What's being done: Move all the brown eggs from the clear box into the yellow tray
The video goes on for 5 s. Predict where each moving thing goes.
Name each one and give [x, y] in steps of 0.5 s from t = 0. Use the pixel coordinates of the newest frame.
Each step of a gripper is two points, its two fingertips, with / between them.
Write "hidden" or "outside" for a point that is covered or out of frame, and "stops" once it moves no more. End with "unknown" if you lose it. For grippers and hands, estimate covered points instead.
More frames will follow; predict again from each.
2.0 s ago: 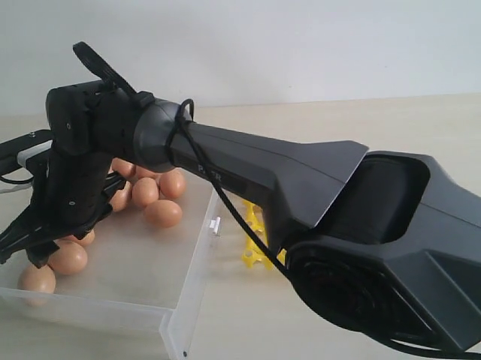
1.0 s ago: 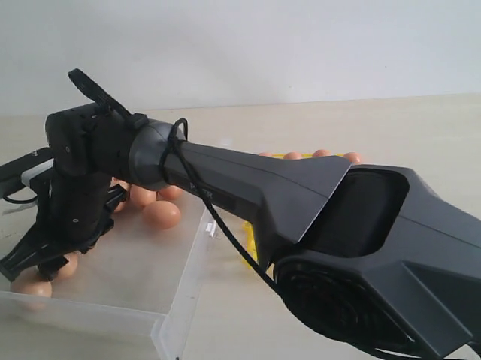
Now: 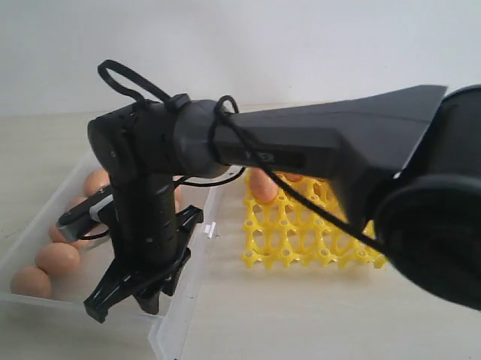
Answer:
brown egg: [57, 259] [83, 271] [94, 275] [94, 276] [94, 276] [93, 277] [93, 278] [93, 278] [109, 278] [107, 279] [78, 236]
brown egg: [31, 285] [61, 299] [74, 305] [74, 306] [74, 306] [74, 307] [75, 308] [77, 309] [98, 309] [108, 308] [106, 303]
brown egg: [68, 234] [89, 244] [97, 248] [97, 249] [98, 249] [98, 250] [98, 250] [98, 250] [98, 250] hidden hidden
brown egg: [83, 211] [99, 220] [106, 224] [106, 224] [106, 224] [107, 224] [107, 224] [107, 224] hidden hidden hidden
clear plastic box: [107, 243] [135, 242] [146, 241] stops
robot's right gripper: [142, 311]/[161, 291] [193, 306]/[211, 288] [148, 241]/[170, 225] [96, 227]/[129, 202] [83, 258]/[115, 231] [74, 278]/[105, 248] [58, 284]/[89, 250] [58, 287]/[88, 254] [72, 299]/[99, 265] [85, 297]/[109, 264] [76, 295]/[100, 264]

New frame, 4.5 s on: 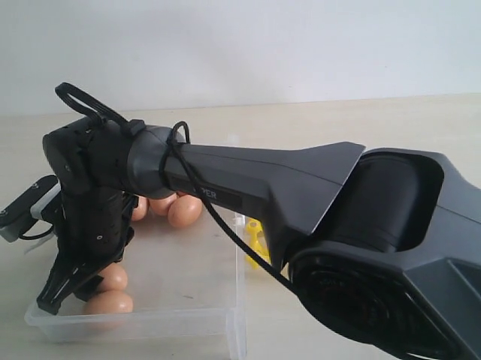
brown egg: [107, 279] [78, 236] [49, 193] [39, 135] hidden [300, 86] [316, 74] [320, 131] [301, 162] [297, 168] [300, 174]
brown egg: [108, 308] [106, 303] [104, 298] [100, 285] [95, 270] stops
robot's right gripper: [85, 297]/[109, 264] [76, 295]/[100, 264] [20, 229]/[50, 197] outside/[17, 102] [89, 79]/[133, 49] [271, 97]/[309, 77] [289, 80]/[327, 64] [298, 134]/[330, 121] [281, 164]/[310, 152] [282, 165]/[310, 154] [280, 170]/[307, 158]

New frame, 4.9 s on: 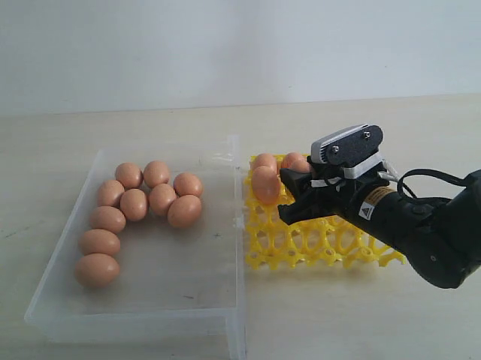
brown egg: [300, 174] [299, 176] [298, 178] [297, 181] [299, 186] stops
robot's right gripper: [283, 174]/[310, 162] [277, 169]/[303, 156] [277, 176]/[304, 163] [276, 177]/[304, 163] [279, 150]/[310, 137] [287, 111]/[320, 101] [286, 131]/[318, 122] [294, 142]/[294, 142] [173, 169]/[173, 168] [151, 197]/[152, 197] [108, 223]/[110, 219]

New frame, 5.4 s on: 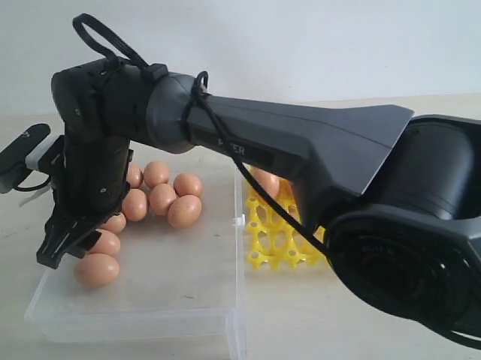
brown egg: [97, 271] [97, 271] [96, 272] [94, 278] [85, 248] [73, 193] [62, 138] [198, 109] [345, 113] [339, 145] [338, 157]
robot's right gripper: [79, 250]/[103, 217] [70, 276]/[91, 239] [70, 292]/[91, 254] [77, 300]/[95, 265] [78, 301]/[95, 267] [44, 244]/[66, 210] [24, 146]/[57, 117] [175, 124]/[210, 103] [320, 122]/[357, 112] [328, 162]/[360, 154] [316, 161]/[346, 153]

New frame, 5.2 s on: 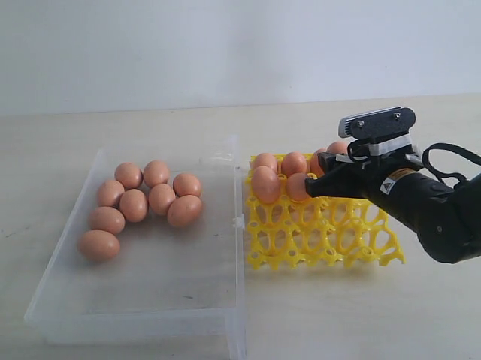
brown egg: [338, 156] [337, 157] [334, 163] [331, 169] [329, 174] [329, 179] [330, 184] [331, 186] [331, 186] [331, 186] hidden
robot's right gripper: [320, 160]/[351, 152] [320, 161]/[350, 153] [319, 173]/[348, 165] [314, 172]/[342, 162] [313, 178]/[341, 168] [310, 179]/[344, 167] [310, 167]/[345, 155] [317, 132]/[355, 122] [257, 135]/[257, 135] [112, 239]/[119, 227] [83, 256]/[102, 223]

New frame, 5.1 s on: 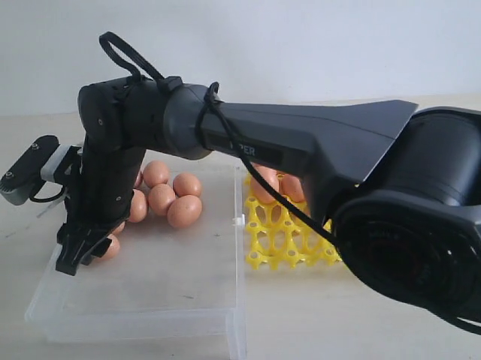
brown egg: [98, 245] [98, 245] [98, 248] [97, 253] [96, 251] [85, 219] [178, 147] [321, 117] [370, 145] [367, 166] [361, 170]
robot's right gripper: [82, 258]/[101, 223] [76, 253]/[96, 217] [88, 269]/[106, 233] [79, 264]/[95, 235] [78, 270]/[94, 241] [45, 224]/[67, 194] [143, 168]/[171, 144] [325, 118]/[361, 108] [343, 157]/[375, 152] [347, 156]/[377, 152] [344, 170]/[374, 165]

